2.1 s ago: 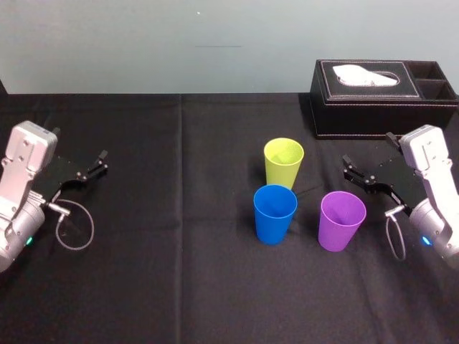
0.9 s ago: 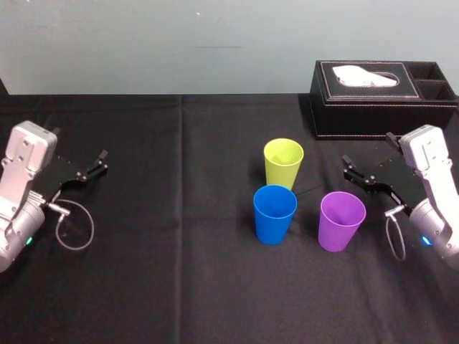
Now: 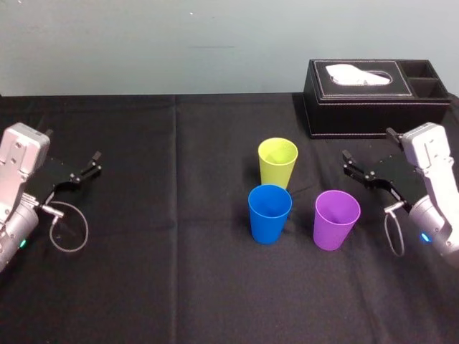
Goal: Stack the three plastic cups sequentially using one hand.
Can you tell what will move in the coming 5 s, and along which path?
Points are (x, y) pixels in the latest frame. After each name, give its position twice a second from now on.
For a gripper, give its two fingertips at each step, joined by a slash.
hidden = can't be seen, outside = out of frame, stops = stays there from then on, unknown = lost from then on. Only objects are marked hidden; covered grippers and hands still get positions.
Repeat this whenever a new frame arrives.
purple plastic cup: (335, 219) (338, 220) (339, 220) (340, 220) (341, 220) (341, 220) (341, 220) (340, 220) (339, 217) (339, 212) (324, 182)
robot's right gripper: (351, 153)/(392, 134) (371, 154)/(413, 136) (381, 209)/(420, 190) (355, 251)/(392, 228) (332, 240)/(369, 218) (325, 232)/(362, 212) (318, 223)/(354, 203) (312, 214)/(349, 195) (314, 214)/(347, 196) (316, 209)/(343, 194) (307, 158)/(335, 143)

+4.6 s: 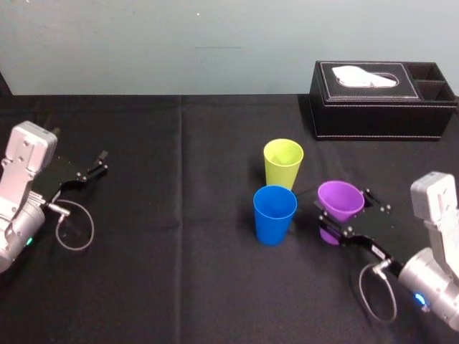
purple plastic cup: (339, 211) (320, 175) (302, 139) (288, 120) (285, 128) (283, 138) (283, 147) (281, 151) (280, 156) stops
robot's right gripper: (315, 202)/(343, 187) (304, 143)/(333, 129) (280, 109)/(307, 97) (265, 110)/(291, 97) (263, 122)/(288, 108) (262, 133)/(287, 119) (262, 140)/(287, 127) (260, 142)/(285, 128) (257, 144)/(290, 125) (271, 141)/(305, 121) (319, 194)/(351, 167)

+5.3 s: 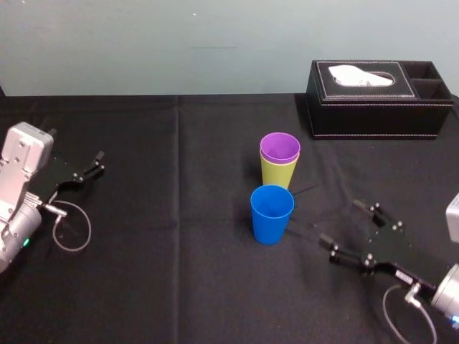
blue plastic cup: (272, 214) (272, 214) (273, 214) (274, 214) (274, 214) (273, 213) (273, 212) (277, 194) (286, 151) (289, 123) (289, 121)
robot's right gripper: (323, 235)/(353, 205) (295, 248)/(324, 218) (273, 235)/(302, 207) (257, 227)/(286, 199) (249, 216)/(280, 189) (247, 213)/(278, 186) (250, 210)/(274, 189) (252, 203)/(274, 182) (261, 154)/(285, 133) (267, 109)/(291, 92) (265, 115)/(289, 99)

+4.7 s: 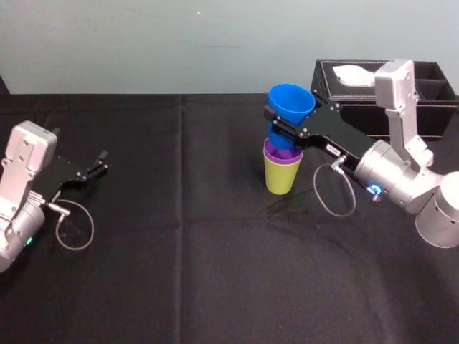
blue plastic cup: (289, 115) (288, 124) (287, 132) (285, 140) (283, 148) (283, 154) stops
robot's right gripper: (265, 108)/(289, 92) (266, 117)/(289, 101) (264, 130)/(287, 114) (262, 138)/(284, 121) (260, 140)/(287, 121) (259, 141)/(289, 119) (280, 135)/(314, 116) (331, 131)/(374, 118) (331, 144)/(373, 131) stops

